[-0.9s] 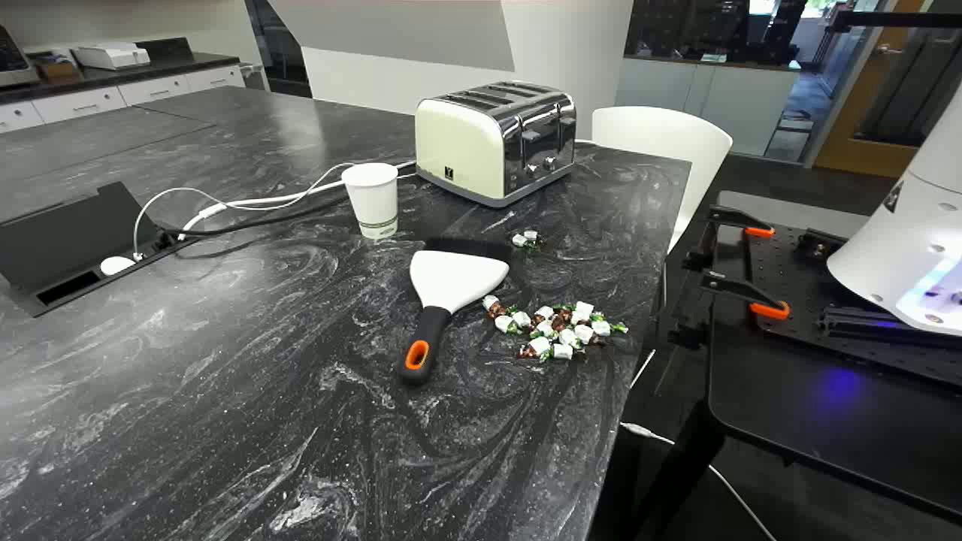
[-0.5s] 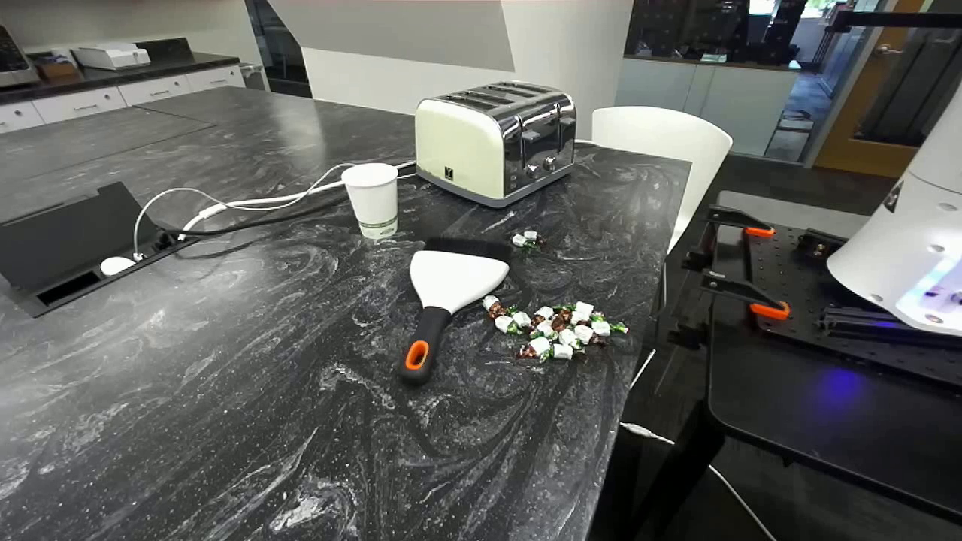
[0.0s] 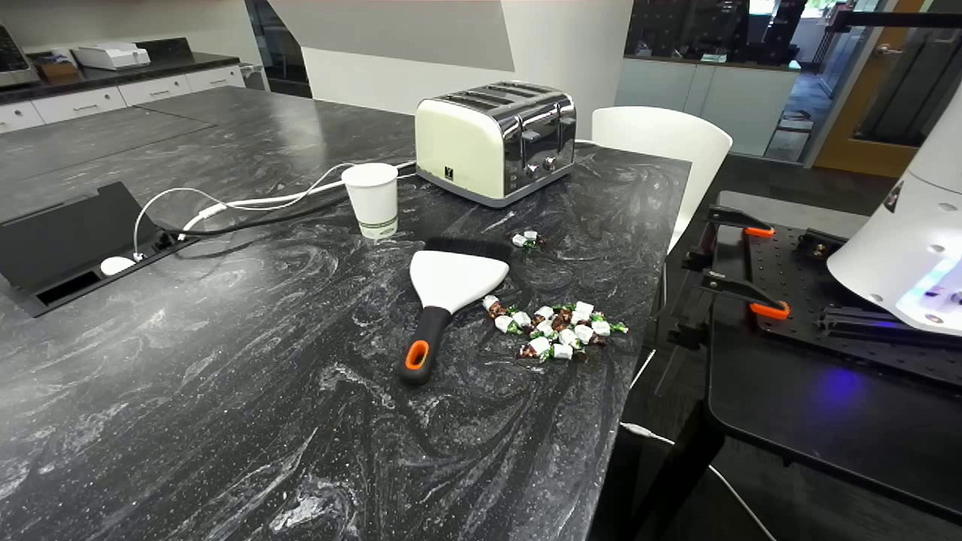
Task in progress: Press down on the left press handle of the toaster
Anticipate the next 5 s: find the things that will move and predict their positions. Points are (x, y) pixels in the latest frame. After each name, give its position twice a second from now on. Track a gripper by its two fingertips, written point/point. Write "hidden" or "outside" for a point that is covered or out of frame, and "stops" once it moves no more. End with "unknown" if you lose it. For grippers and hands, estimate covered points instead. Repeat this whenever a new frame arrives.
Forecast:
black toaster lever: (531, 134) (531, 134) (531, 134) (531, 134) (531, 134) (531, 134) (531, 134) (529, 148) (528, 160) stops
gripper: outside outside outside (589, 72)/(557, 81) (558, 116)/(533, 122) (531, 125)/(527, 126) (527, 128)/(527, 128) (529, 143)/(529, 143) (529, 155)/(529, 155) stops

